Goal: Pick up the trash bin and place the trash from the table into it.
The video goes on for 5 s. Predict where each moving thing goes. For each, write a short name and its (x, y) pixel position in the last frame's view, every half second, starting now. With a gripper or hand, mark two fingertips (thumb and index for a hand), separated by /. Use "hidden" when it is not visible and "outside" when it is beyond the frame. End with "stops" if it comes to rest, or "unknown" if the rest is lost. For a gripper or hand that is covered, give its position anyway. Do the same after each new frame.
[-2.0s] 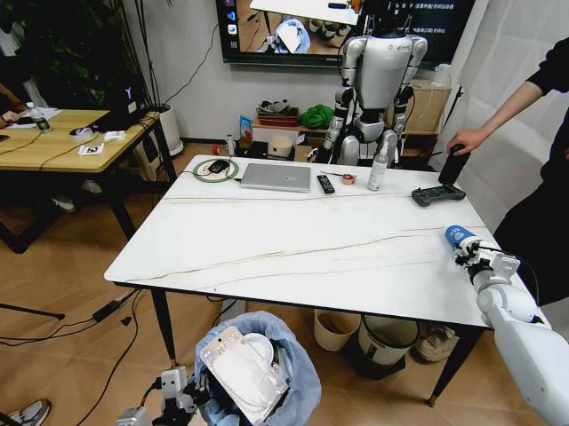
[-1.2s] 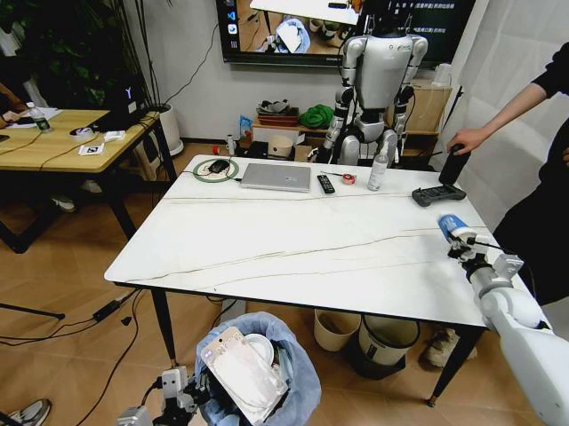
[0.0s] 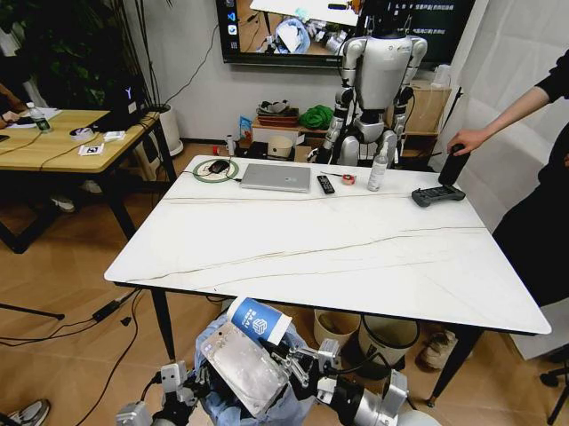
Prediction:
blue and white paper cup: (259, 321) (258, 332) (260, 339) (260, 340) (262, 338) (265, 336) (266, 334) (266, 332) (264, 331) (258, 338) (251, 341)
robot's left gripper: (210, 354)/(210, 354) (212, 351)/(212, 351) (211, 352)/(212, 352) (212, 351)/(212, 351) (213, 348)/(214, 348) (217, 344)/(217, 344) (217, 338)/(217, 338) (216, 334)/(216, 334) (214, 335)/(214, 335) (211, 345)/(211, 345) (196, 350)/(196, 350)
robot's right gripper: (264, 342)/(264, 342) (267, 353)/(263, 358) (287, 342)/(268, 364) (324, 323)/(298, 348) (387, 269)/(358, 280) (461, 266)/(428, 266) (491, 317)/(453, 311) (524, 344)/(480, 335) (516, 344)/(473, 334) stops

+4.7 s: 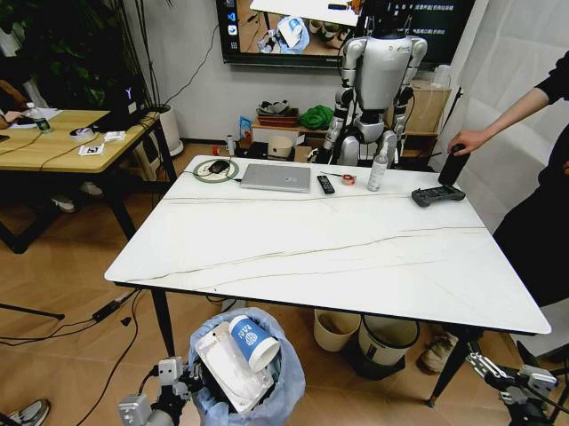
blue and white paper cup: (253, 343) (250, 340) (249, 341) (251, 348) (253, 354) (252, 355) (249, 355) (246, 357) stops
trash bin with blue liner: (247, 373) (244, 371) (243, 372) (245, 376) (248, 380) (247, 380) (244, 380) (242, 382) stops
human hand: (454, 154)/(447, 152) (455, 152)/(448, 150) (457, 149)/(450, 146) (460, 143)/(453, 141) (463, 138)/(456, 136) (466, 132)/(459, 130) (469, 126)/(461, 125) (471, 121)/(464, 119) (474, 115)/(467, 114) (478, 108)/(470, 108) (482, 102)/(473, 102)
robot's left gripper: (205, 351)/(205, 351) (195, 348)/(195, 348) (200, 353)/(200, 353) (206, 367)/(206, 367) (205, 368)/(205, 368) (205, 368)/(205, 368) (203, 369)/(203, 369) (201, 372)/(201, 372) stops

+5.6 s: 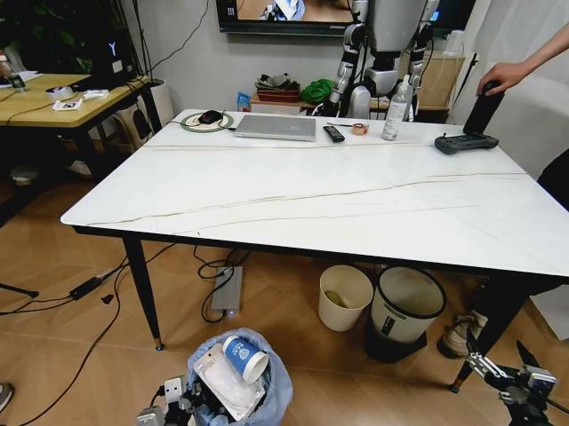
blue and white paper cup: (245, 359) (245, 359) (244, 357) (244, 355) (240, 348) (236, 350) (235, 345) (239, 345) stops
trash bin with blue liner: (240, 383) (239, 383) (239, 382) (238, 379) (235, 375) (232, 377) (232, 374) (235, 373) stops
human hand: (486, 94)/(477, 93) (489, 87)/(480, 88) (492, 81)/(482, 82) stops
robot's left gripper: (199, 373)/(199, 373) (199, 373)/(199, 373) (199, 371)/(199, 371) (199, 368)/(199, 368) (196, 361)/(196, 361) (195, 365)/(195, 365) (197, 361)/(197, 361) (196, 362)/(201, 360) (184, 365)/(204, 357) (164, 363)/(195, 356) (182, 319)/(220, 324)

